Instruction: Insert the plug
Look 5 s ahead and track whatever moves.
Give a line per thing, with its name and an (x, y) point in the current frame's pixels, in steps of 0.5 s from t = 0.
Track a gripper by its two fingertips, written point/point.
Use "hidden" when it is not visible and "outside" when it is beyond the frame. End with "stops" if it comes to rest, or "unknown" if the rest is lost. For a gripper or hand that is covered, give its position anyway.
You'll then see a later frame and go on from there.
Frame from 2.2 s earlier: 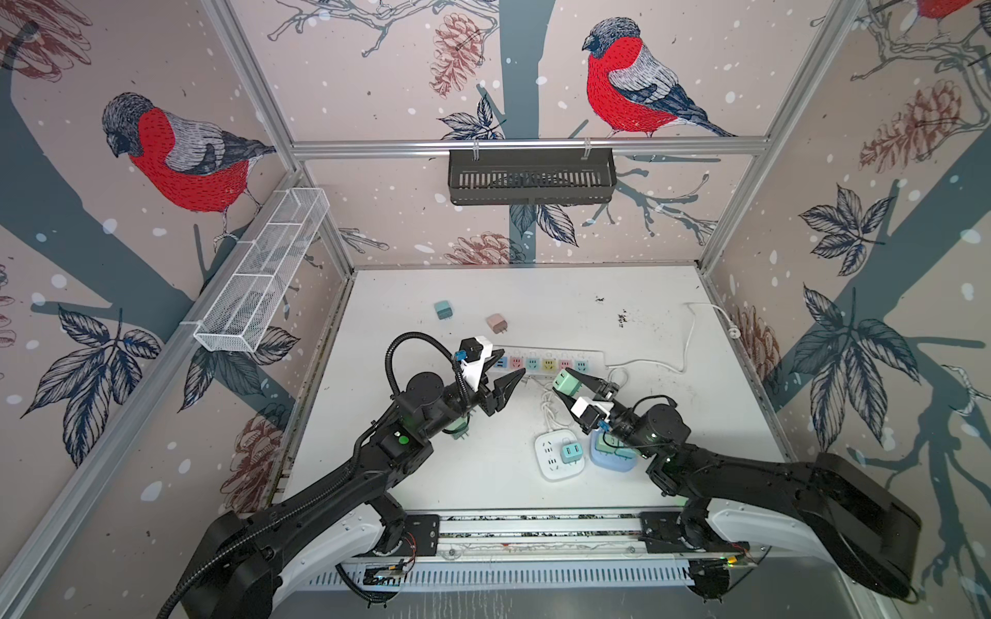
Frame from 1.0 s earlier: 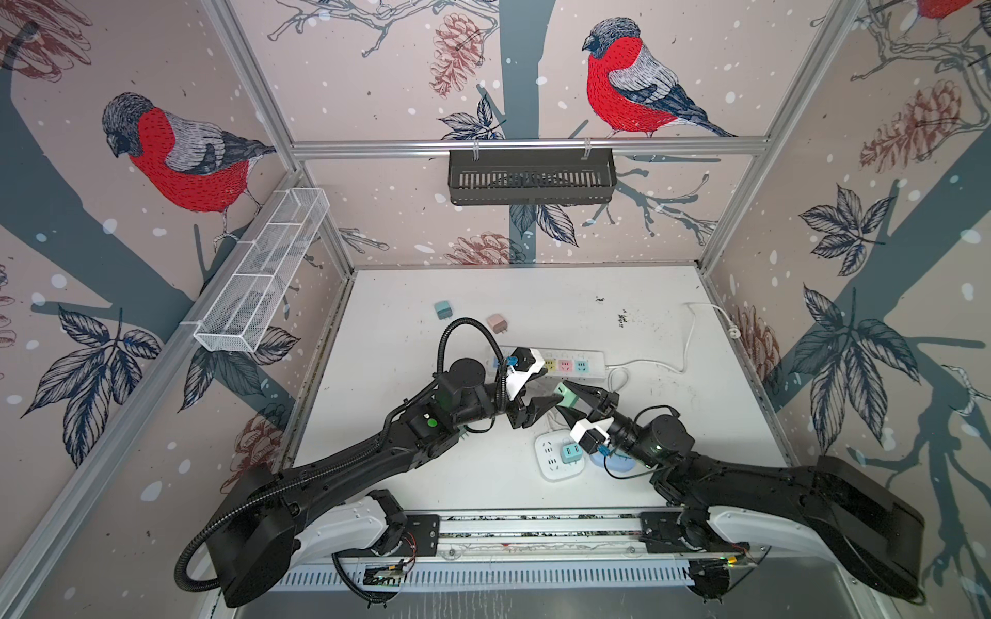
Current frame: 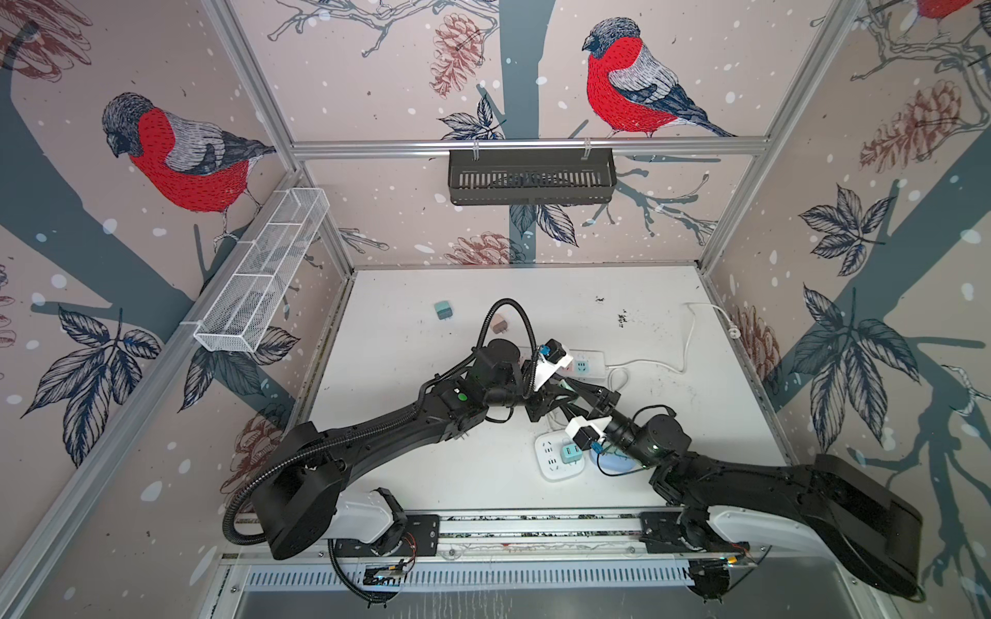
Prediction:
robot's left gripper: (571, 386)/(576, 395) (565, 384)/(571, 395) (526, 374)/(534, 386) (524, 382)/(531, 394) (537, 419)/(541, 433) (550, 445)/(553, 459) (551, 451)/(554, 465) (553, 453)/(557, 466) (554, 451)/(558, 464) (553, 452)/(558, 464) (552, 415)/(568, 459)
robot's right gripper: (555, 397)/(565, 381) (551, 403)/(569, 375) (562, 401)/(593, 365) (582, 375)/(620, 344) (590, 367)/(629, 339) (611, 348)/(654, 331) (612, 345)/(654, 329) (610, 344)/(652, 326) (609, 343)/(651, 326) (612, 340)/(654, 325) (633, 331)/(674, 324)

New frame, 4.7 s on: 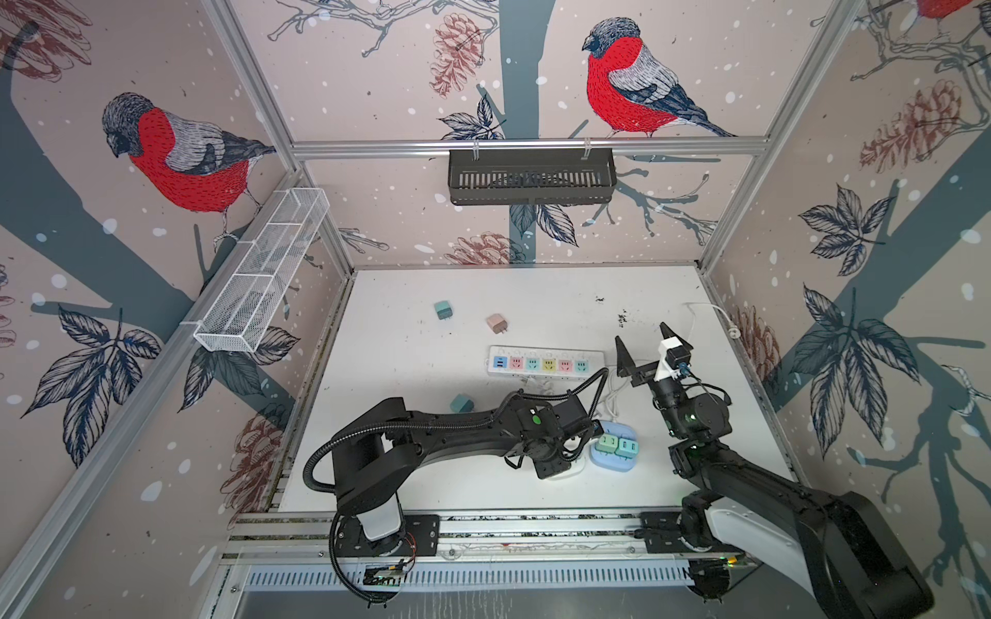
green plug adapter: hidden hidden (553, 455) (553, 455) (553, 455) (553, 455) (553, 455) (553, 455) (557, 466) (562, 474) (562, 474)
robot's left gripper: (551, 446)/(559, 467) (538, 376)/(564, 416) (450, 349)/(496, 365) (459, 360)/(500, 378) (432, 360)/(474, 369) (446, 356)/(487, 367) (445, 351)/(485, 358) stops
robot's right gripper: (618, 337)/(660, 324) (633, 331)/(673, 325) (625, 328)/(664, 321) (605, 313)/(642, 309) (610, 334)/(646, 341) (592, 349)/(626, 356) (562, 342)/(595, 344) (523, 330)/(552, 327) (526, 351)/(555, 346) (505, 335)/(537, 329) (486, 329)/(515, 318)

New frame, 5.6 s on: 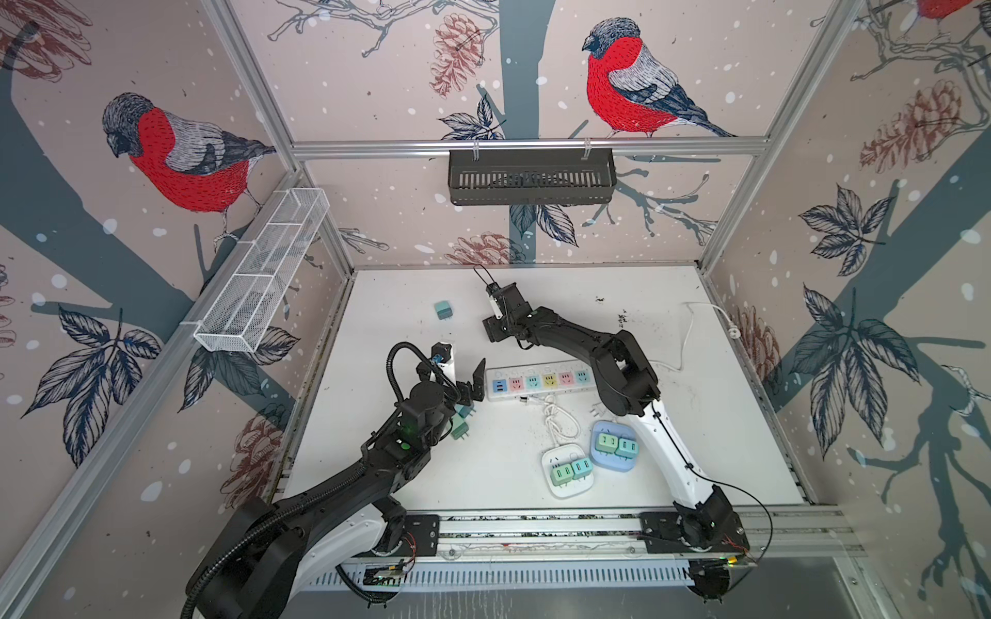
pink plug adapter: hidden hidden hidden (546, 331) (556, 343) (556, 361) (549, 370) (542, 378) (532, 382) (520, 379) (508, 376)
robot's left gripper: (444, 353)/(483, 360) (441, 351)/(481, 356) (425, 353)/(465, 351) (445, 354)/(477, 360) (489, 361)/(513, 382) (505, 366)/(525, 391) (519, 369)/(536, 394) (527, 370)/(544, 394) (535, 373)/(547, 391) (543, 380)/(549, 388) (524, 378)/(532, 387)
robot's right gripper: (485, 329)/(505, 319) (487, 325)/(499, 319) (491, 274)/(505, 266) (536, 340)/(548, 326) (548, 354)/(561, 339) (542, 367)/(553, 350) (532, 386)/(540, 369) (529, 391)/(536, 374) (527, 392)/(534, 376) (528, 391)/(534, 375) (526, 401)/(545, 363)

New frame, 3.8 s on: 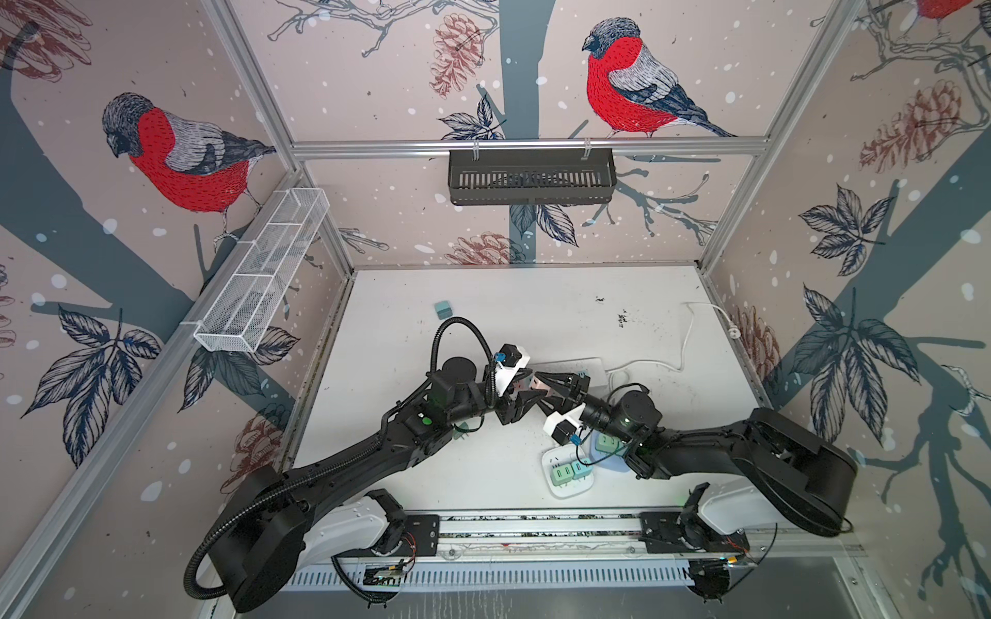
pink plug adapter: (537, 384) (525, 380) (513, 377) (501, 373) (510, 361) (546, 347) (568, 339) hidden hidden hidden hidden
robot's left gripper: (532, 372)/(546, 392) (541, 379)/(548, 391) (539, 382)/(546, 391) (496, 368)/(505, 375) (505, 366)/(514, 376) (542, 341)/(549, 352) (575, 342)/(580, 352) (594, 357)/(598, 366) (585, 363)/(588, 373) stops
robot's right gripper: (528, 392)/(535, 375) (527, 393)/(533, 377) (525, 400)/(540, 367) (535, 383)/(561, 347) (588, 313)/(626, 288) (640, 306)/(678, 303) (643, 303)/(679, 304) stops

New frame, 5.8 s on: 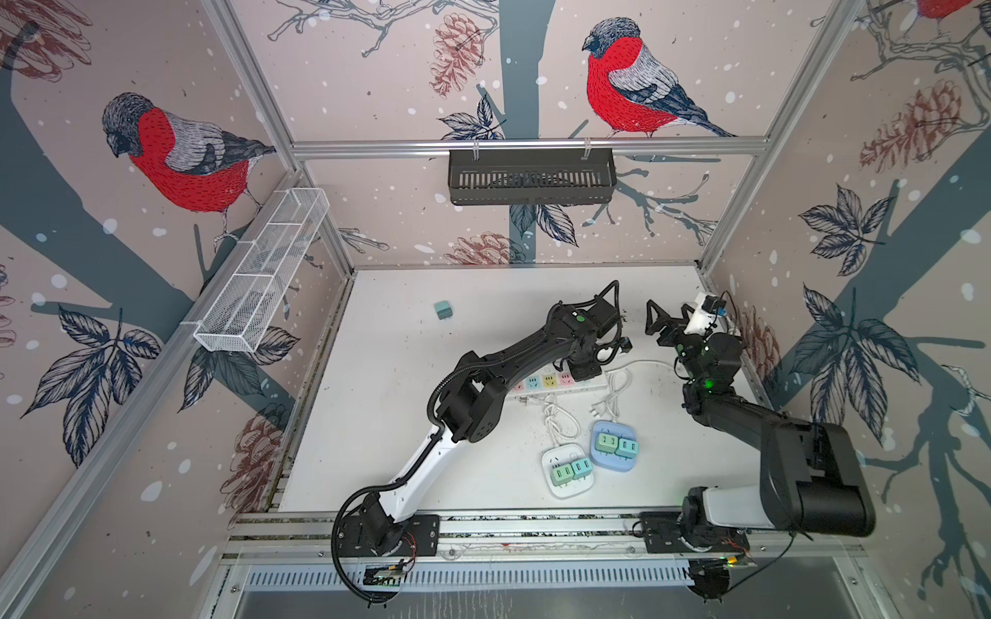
robot's left gripper: (584, 368)/(587, 378) (584, 317)/(602, 355) (471, 320)/(512, 341) (379, 366)/(421, 356) (373, 370)/(409, 352) (363, 383)/(392, 356) (363, 384)/(390, 356) (383, 352)/(410, 332) (419, 299)/(436, 284) (430, 299)/(443, 286) (448, 301)/(459, 290)
robot's right gripper: (650, 302)/(682, 306) (652, 295)/(683, 299) (662, 273)/(686, 291) (620, 270)/(651, 277) (525, 285)/(560, 282) (467, 302)/(498, 296) (442, 321)/(470, 311) (444, 322)/(471, 311) (460, 316)/(481, 306) stops

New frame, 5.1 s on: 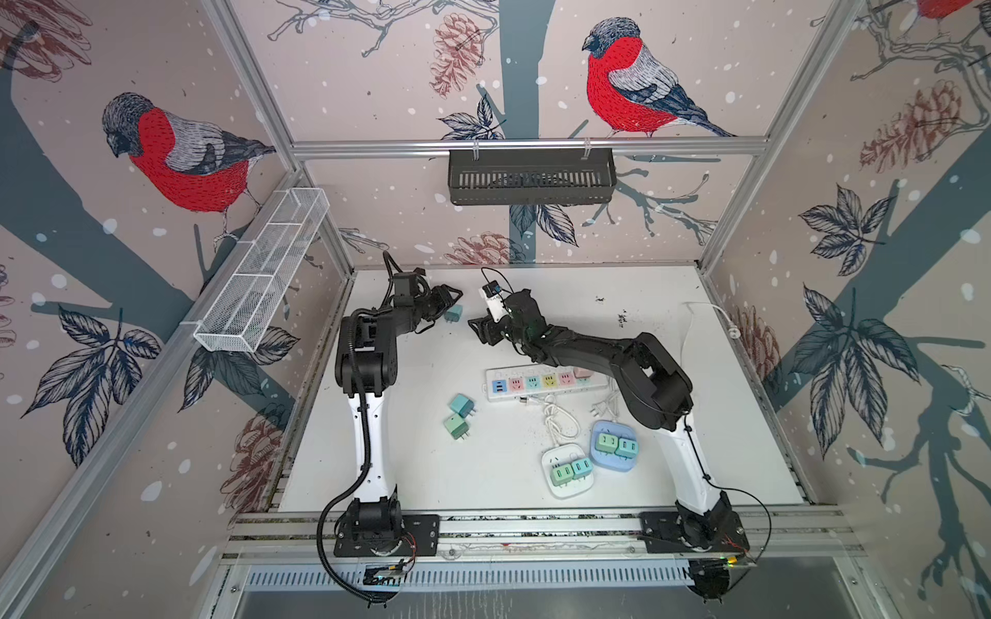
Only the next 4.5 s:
teal plug adapter: (454, 313) (471, 327) (483, 328) (482, 327) hidden (480, 328) (480, 328) (492, 332) (515, 338) (536, 342)
robot's left gripper: (452, 302)/(462, 292) (465, 326)/(475, 319) (473, 331)/(483, 324) (427, 346)/(447, 337) (402, 350)/(427, 340) (404, 352)/(429, 341) (408, 350)/(433, 340) (410, 349)/(435, 339) (426, 341)/(450, 339) (459, 339)/(481, 348)
robot's right gripper: (468, 322)/(486, 311) (475, 325)/(493, 316) (499, 314)/(519, 308) (482, 324)/(501, 312) (467, 334)/(485, 321) (471, 333)/(483, 324) (474, 334)/(484, 327) (482, 346)/(493, 337) (511, 347)/(522, 335) (551, 358)/(565, 344)

